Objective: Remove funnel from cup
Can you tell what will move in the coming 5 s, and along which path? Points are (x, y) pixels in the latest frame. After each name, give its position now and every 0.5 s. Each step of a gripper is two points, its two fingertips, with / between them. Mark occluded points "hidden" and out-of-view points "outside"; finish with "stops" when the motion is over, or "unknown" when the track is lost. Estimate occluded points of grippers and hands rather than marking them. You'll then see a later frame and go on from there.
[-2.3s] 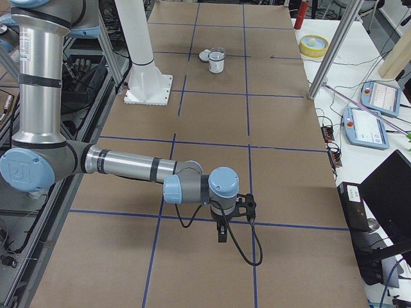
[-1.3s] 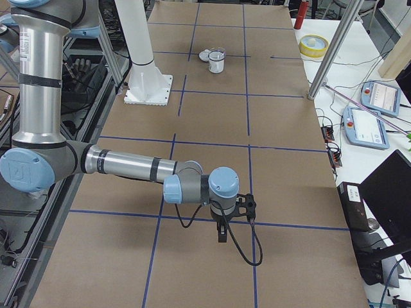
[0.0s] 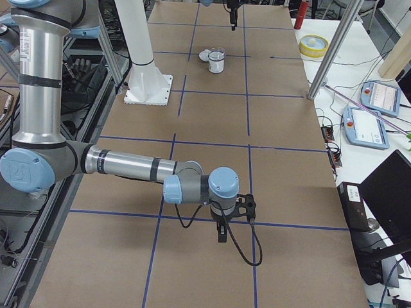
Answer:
clear glass funnel: (217, 54) (217, 54) (217, 54) (218, 51) (219, 47) (220, 42) (238, 51) (260, 61) (266, 67) (267, 72) (268, 74)
robot's left gripper: (235, 30)/(233, 34) (221, 51)/(222, 57) (217, 58)/(218, 66) (216, 61)/(217, 65) (216, 60)/(216, 61) (220, 46)/(220, 46) (244, 46)/(244, 46) (266, 58)/(266, 58) (272, 68)/(272, 67) (270, 68)/(273, 67) (260, 59)/(266, 59)

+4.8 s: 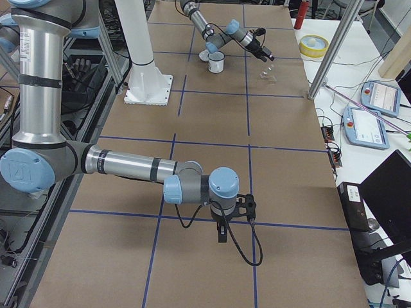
white lid with knob: (206, 56) (206, 56) (206, 56) (206, 56) (206, 56) (206, 56) (206, 56) (207, 55) (208, 53) (211, 46) (214, 43)
robot's left gripper: (266, 64)/(272, 63) (251, 47)/(255, 50) (233, 29)/(232, 35) (219, 35)/(216, 41) (212, 46)/(209, 52) (208, 50)/(205, 56) (207, 53)/(205, 57) (207, 54)/(206, 57) (208, 53)/(206, 55) (210, 41)/(209, 43) (213, 40)/(212, 43)

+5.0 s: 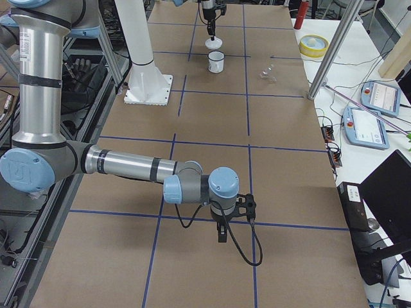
white lid with knob: (214, 43) (216, 47) (217, 50) (218, 52) stops
robot's left gripper: (213, 41)/(212, 44) (217, 48)/(216, 51) (218, 52)/(218, 55) (219, 51)/(218, 54) (218, 50)/(217, 53) (217, 50)/(216, 53) (216, 51)/(216, 54) (216, 52)/(215, 55) (216, 52)/(215, 55) (216, 50)/(215, 55) (221, 40)/(217, 47)

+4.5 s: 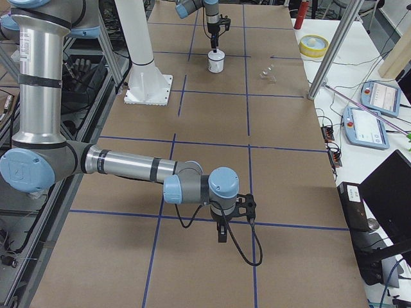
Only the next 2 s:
robot's left gripper: (216, 50)/(215, 56) (220, 41)/(216, 48) (231, 18)/(228, 25) (228, 5)/(227, 11) outside/(221, 1)

